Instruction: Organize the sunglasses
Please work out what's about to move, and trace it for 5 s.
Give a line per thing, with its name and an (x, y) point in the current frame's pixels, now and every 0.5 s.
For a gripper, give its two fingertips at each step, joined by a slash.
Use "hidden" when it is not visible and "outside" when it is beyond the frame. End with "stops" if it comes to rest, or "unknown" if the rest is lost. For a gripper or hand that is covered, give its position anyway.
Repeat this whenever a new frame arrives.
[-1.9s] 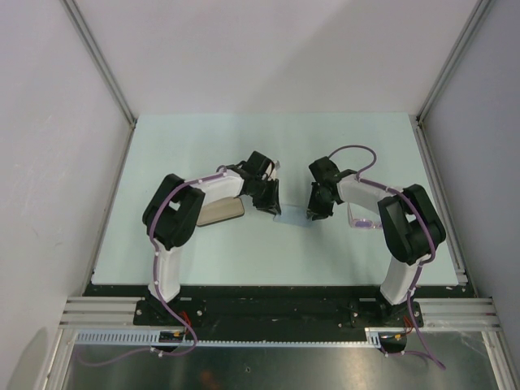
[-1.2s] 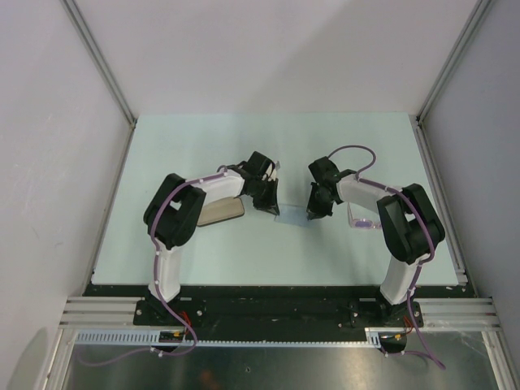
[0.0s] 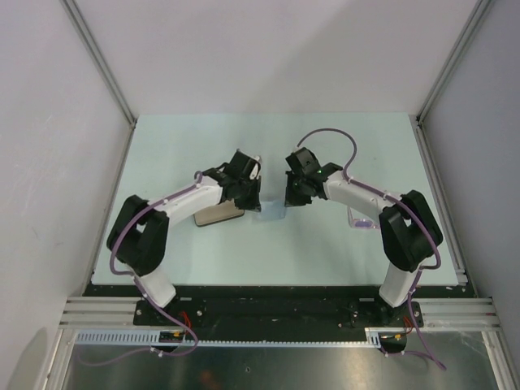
light blue cleaning cloth: (271, 210) (248, 207) (232, 209) (225, 210) (221, 211) stops
robot's left gripper: (260, 209)/(260, 209) (236, 208)/(236, 208) (219, 211)/(219, 211) (210, 212)/(210, 212) (208, 214)/(208, 214) (204, 213)/(204, 213) stops
robot's right gripper: (286, 205)/(286, 205) (258, 201)/(258, 201) (243, 201)/(243, 201) (235, 204)/(235, 204) (234, 204)/(234, 204) (235, 203)/(235, 203) (235, 202)/(235, 202) (235, 203)/(235, 203) (236, 205)/(236, 205) stops

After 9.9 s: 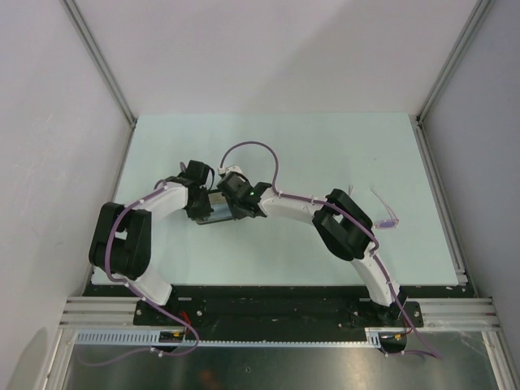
robot's right gripper: (238, 213)/(238, 213) (239, 213)/(239, 213) (224, 207)/(229, 205) (226, 212)/(232, 209) (226, 212)/(237, 206) (227, 212)/(241, 205) (231, 205)/(238, 203) (236, 200)/(237, 200) (236, 210)/(238, 209) (240, 213)/(242, 212) (233, 210)/(240, 207)

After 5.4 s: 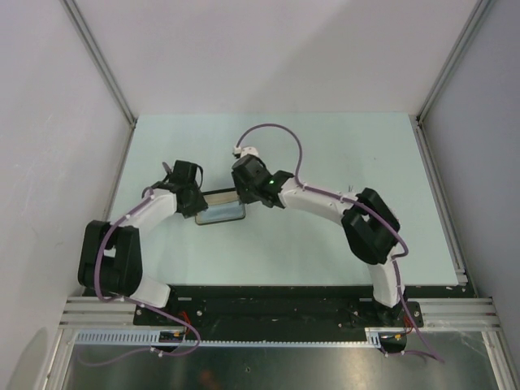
pink sunglasses with purple lenses: (373, 217) (373, 217) (373, 217) (373, 217) (372, 217) (357, 216) (334, 214) (314, 197) (294, 159) (273, 167) (266, 175)
robot's left gripper: (196, 213)/(204, 209) (190, 202)/(214, 193) (192, 183)/(217, 177) (205, 181)/(228, 177) (210, 182)/(232, 180) (213, 184)/(234, 182) (216, 187)/(236, 185) (219, 182)/(238, 181) (237, 160)/(249, 167) (243, 167)/(249, 183) (251, 174)/(254, 188)
robot's right gripper: (241, 196)/(250, 193) (290, 171)/(318, 174) (371, 177)/(395, 190) (384, 201)/(407, 212) (380, 208)/(398, 217) (368, 212)/(380, 216) (355, 213)/(356, 213) (340, 192)/(340, 192) (315, 144)/(315, 144) (289, 136)/(289, 136) (272, 143)/(272, 143)

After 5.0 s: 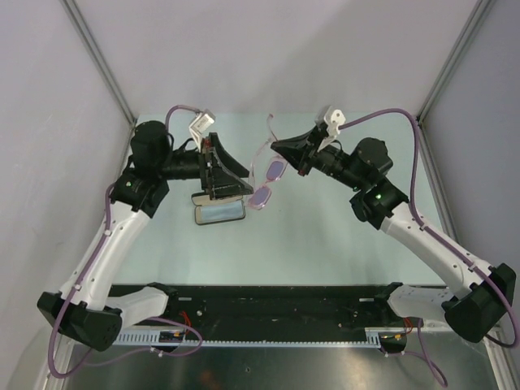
pink sunglasses with purple lenses: (266, 175) (258, 185) (261, 189) (267, 197) (262, 200) (257, 193) (254, 184) stops
robot's left gripper: (251, 174)/(254, 188) (256, 181)/(258, 195) (258, 194)/(252, 215) (255, 180)/(253, 202) (260, 178)/(261, 184) (250, 180)/(250, 184) (254, 181)/(251, 186) (254, 182)/(252, 184) (255, 182)/(255, 182) stops
robot's right gripper: (272, 143)/(272, 143) (262, 147)/(262, 147) (261, 143)/(261, 143) (258, 157)/(258, 157) (257, 158)/(257, 158) (251, 151)/(251, 151) (250, 144)/(250, 144) (248, 142)/(248, 142) (245, 143)/(245, 143) (243, 143)/(243, 143) (243, 149)/(258, 117)

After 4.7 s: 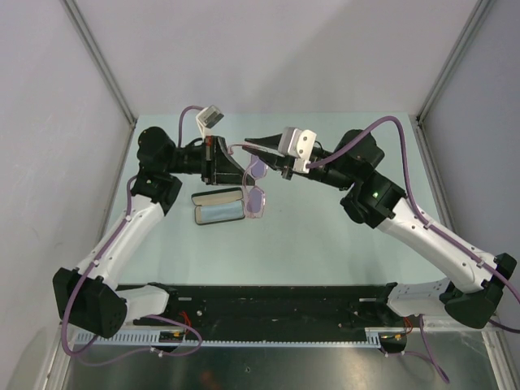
pink sunglasses with purple lenses: (255, 182) (257, 182) (260, 173) (265, 163) (262, 165) (259, 168) (258, 169) (258, 170) (258, 171) (260, 166) (261, 163)
robot's left gripper: (255, 181)/(255, 181) (257, 179)/(257, 179) (259, 173)/(259, 173) (262, 164)/(262, 164) (260, 164)/(260, 164) (256, 169)/(256, 169) (256, 169)/(256, 169) (255, 168)/(255, 168) (255, 171)/(255, 171) (258, 164)/(258, 164) (257, 160)/(257, 160)
robot's right gripper: (242, 146)/(244, 140) (250, 148)/(268, 114) (273, 142)/(297, 110) (274, 145)/(274, 145) (251, 162)/(251, 162) (251, 157)/(251, 157) (259, 149)/(264, 140) (262, 133)/(286, 104) (245, 127)/(268, 102) (251, 149)/(271, 123) (250, 153)/(270, 127)

